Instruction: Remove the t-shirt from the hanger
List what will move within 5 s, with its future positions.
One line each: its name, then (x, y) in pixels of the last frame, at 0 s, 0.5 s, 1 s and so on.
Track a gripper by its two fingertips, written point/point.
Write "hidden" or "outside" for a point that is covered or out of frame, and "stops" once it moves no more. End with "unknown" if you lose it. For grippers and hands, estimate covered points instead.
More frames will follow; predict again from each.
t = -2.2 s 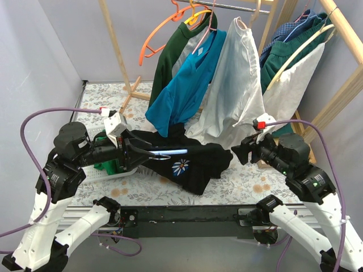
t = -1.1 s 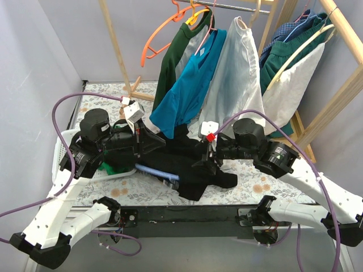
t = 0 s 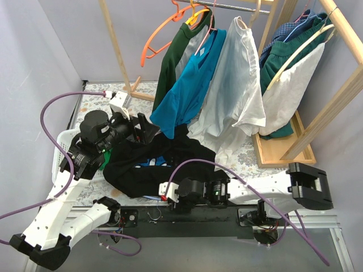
black t-shirt with daisy print: (163, 167) (163, 166) (169, 163) (184, 156) (185, 160) (187, 165) (188, 171) stops
light blue hanger: (155, 193) (155, 192) (161, 182) (175, 157) (177, 164) (177, 169) (173, 171) (172, 171) (172, 169) (173, 167) (172, 164)
robot's left gripper: (141, 120)/(159, 126) (136, 119)/(155, 122) (133, 120)/(153, 124) (128, 116)/(149, 122) (136, 126)/(152, 143) (147, 146)/(155, 169) (153, 153)/(155, 179) (163, 152)/(161, 172) (166, 151)/(162, 169) (167, 151)/(166, 163) (168, 149)/(167, 160)
robot's right gripper: (176, 207)/(177, 192) (168, 203)/(169, 195) (168, 197)/(168, 197) (180, 164)/(180, 164) (189, 169)/(189, 169) (185, 184)/(185, 184) (184, 183)/(184, 183) (177, 178)/(177, 178) (172, 171)/(172, 171) (172, 171)/(172, 171) (174, 168)/(174, 168)

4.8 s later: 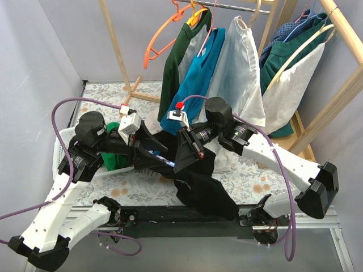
black t-shirt with daisy print: (189, 174) (188, 173) (188, 172) (187, 170) (186, 170) (186, 170) (185, 171) (178, 168) (173, 165) (175, 163) (176, 162)
light blue hanger: (173, 166) (172, 162) (172, 159) (173, 159) (173, 158) (173, 157) (173, 159) (161, 157) (149, 154) (148, 155) (146, 157)
robot's left gripper: (168, 150)/(167, 162) (167, 143)/(167, 161) (169, 142)/(168, 161) (173, 145)/(170, 160) (173, 139)/(172, 157) (173, 149)/(172, 160) (181, 156)/(181, 157) (175, 148)/(176, 150) (166, 144)/(166, 146) (159, 144)/(160, 145) (158, 145)/(158, 146)
robot's right gripper: (173, 170)/(173, 170) (175, 168)/(175, 168) (181, 169)/(181, 169) (182, 169)/(182, 169) (176, 163)/(176, 163) (177, 163)/(177, 163) (180, 167)/(179, 167) (183, 156)/(188, 144) (203, 157)/(211, 144) (214, 150)/(214, 150) (219, 145)/(220, 144)

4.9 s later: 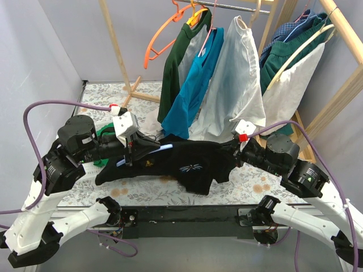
black t-shirt with daisy print: (177, 162) (172, 165) (169, 167) (168, 167) (168, 166) (171, 164) (175, 161) (170, 167) (169, 170) (173, 171) (173, 173)
light blue hanger: (146, 156) (141, 162) (138, 165) (138, 164) (137, 164) (138, 164) (140, 165) (139, 167) (146, 164) (160, 159) (164, 161)
robot's left gripper: (158, 144)/(159, 146) (148, 155)/(149, 157) (150, 153)/(150, 155) (151, 150)/(152, 152) (149, 152)/(150, 153) (145, 155)/(145, 157) (139, 159)/(140, 161) (133, 160)/(133, 162) (150, 157)/(151, 158) (169, 152)/(169, 153) (173, 154)/(173, 155)
robot's right gripper: (219, 145)/(219, 145) (224, 141)/(234, 132) (217, 154)/(226, 140) (219, 164)/(225, 147) (209, 154)/(212, 148) (220, 143)/(220, 143) (233, 129)/(233, 129) (230, 134)/(230, 133) (221, 137)/(229, 122) (192, 155)/(193, 139) (171, 159)/(171, 155)

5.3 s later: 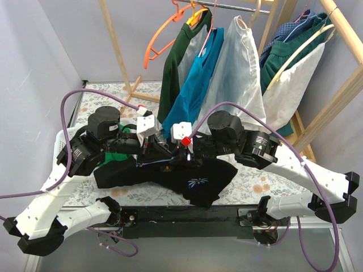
black t-shirt with daisy print: (173, 175) (176, 175) (180, 175) (194, 172) (205, 169) (214, 169) (221, 169) (224, 169) (228, 170) (221, 169) (192, 162)
light blue hanger: (166, 162) (175, 162) (184, 161) (198, 155) (210, 151) (221, 151) (231, 153) (237, 154) (241, 155) (231, 154) (197, 150)
robot's left gripper: (172, 155)/(172, 157) (172, 153)/(172, 155) (157, 141)/(165, 160) (147, 142)/(159, 160) (141, 144)/(156, 156) (145, 141)/(158, 154) (159, 146)/(159, 147) (153, 140)/(159, 146) (162, 147)/(170, 163) (161, 142)/(162, 143) (139, 120)/(140, 120)
robot's right gripper: (169, 162)/(168, 156) (166, 159)/(166, 156) (189, 160)/(189, 158) (197, 156)/(198, 153) (212, 148)/(213, 146) (225, 149)/(226, 146) (232, 153)/(233, 150) (241, 153)/(241, 150) (243, 157)/(244, 155) (245, 156)/(246, 153) (241, 156)/(242, 154)

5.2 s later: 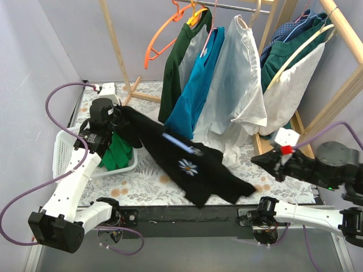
black t-shirt with daisy print: (181, 159) (173, 155) (171, 154) (171, 154) (171, 154) (171, 154) (171, 154) (174, 155) (180, 157) (186, 158) (183, 156)
light blue hanger: (185, 149) (167, 157) (162, 160) (162, 160) (162, 160) (162, 160) (162, 160) (170, 163) (182, 166) (190, 167) (193, 160)
robot's left gripper: (124, 113)/(125, 113) (125, 115)/(127, 115) (129, 116)/(130, 116) (128, 117)/(129, 117) (128, 119)/(129, 119) (128, 119)/(129, 119) (128, 119)/(129, 119) (128, 119)/(129, 119) (124, 113)/(126, 113) (127, 104)/(129, 104) (132, 103)/(133, 103)
robot's right gripper: (250, 159)/(250, 159) (239, 158)/(240, 157) (182, 171)/(184, 165) (149, 164)/(151, 159) (147, 161)/(148, 159) (146, 161)/(147, 159) (148, 163)/(150, 158) (154, 164)/(154, 164) (179, 171)/(179, 171) (186, 178)/(186, 178) (192, 175)/(192, 175)

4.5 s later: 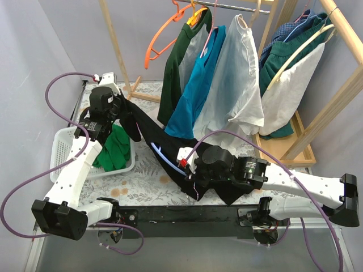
black t-shirt with daisy print: (187, 158) (183, 156) (187, 160) (193, 167) (195, 170) (196, 171) (194, 169) stops
light blue hanger: (190, 168) (193, 160) (193, 152) (188, 147) (178, 146) (172, 145) (166, 136) (151, 122) (135, 113) (131, 115) (128, 118)
robot's left gripper: (127, 104)/(128, 104) (131, 103)/(132, 103) (134, 111)/(144, 111) (130, 115)/(145, 120) (146, 128)/(155, 142) (151, 126)/(157, 135) (154, 129)/(155, 129) (140, 112)/(142, 112) (129, 101)/(131, 101) (128, 105)/(129, 105) (126, 106)/(128, 105)
robot's right gripper: (185, 177)/(185, 177) (191, 175)/(191, 175) (190, 168)/(190, 168) (181, 162)/(181, 162) (177, 154)/(177, 154) (165, 159)/(165, 159) (163, 154)/(163, 154) (193, 136)/(202, 125) (181, 149)/(187, 139) (163, 155)/(168, 143) (158, 147)/(162, 139)

